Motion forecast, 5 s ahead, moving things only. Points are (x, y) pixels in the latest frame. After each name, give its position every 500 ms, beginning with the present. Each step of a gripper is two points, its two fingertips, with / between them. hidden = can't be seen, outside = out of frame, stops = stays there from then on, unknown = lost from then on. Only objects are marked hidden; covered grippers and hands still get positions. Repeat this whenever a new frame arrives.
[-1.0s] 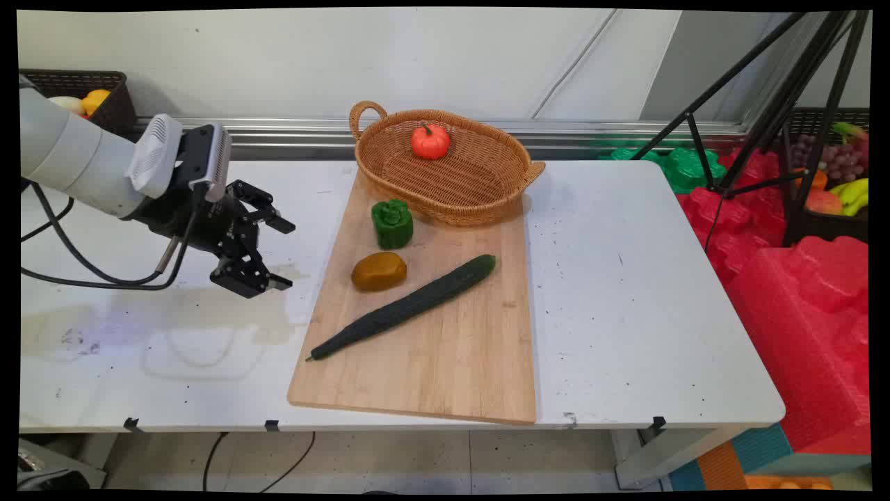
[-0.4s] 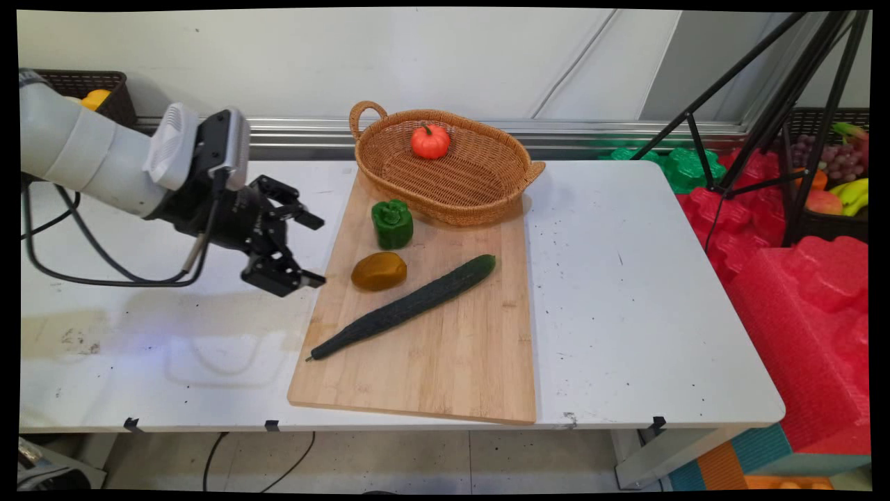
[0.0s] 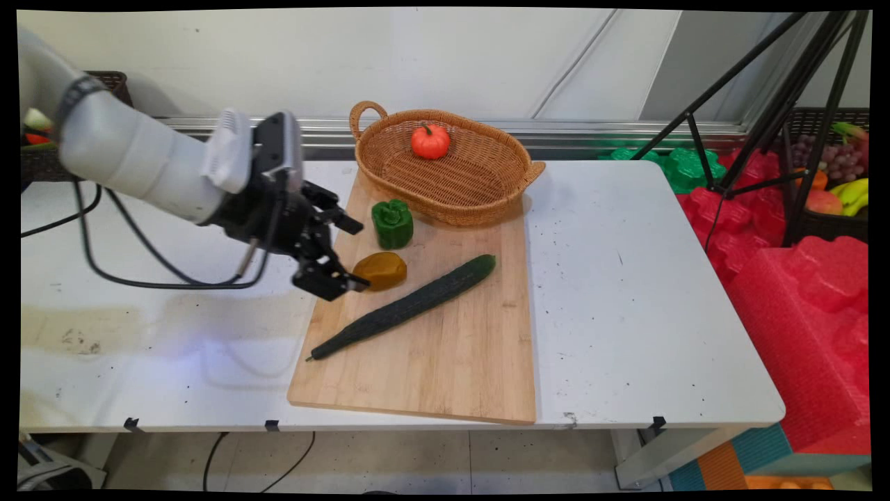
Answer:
long dark green cucumber: (403, 308) (403, 308) (403, 308) (403, 308) (403, 308) (403, 303) (423, 242) (428, 191) (427, 143) (423, 116) (411, 130)
black two-finger gripper: (370, 285)/(363, 228) (411, 293)/(397, 237) (430, 309)/(421, 257) (436, 323)/(421, 274) (428, 317)/(418, 282) (421, 306)/(416, 284) (441, 242)/(433, 221) (444, 191)/(437, 171) (441, 145)/(436, 126) (436, 119)/(432, 101) (426, 134)/(421, 117)

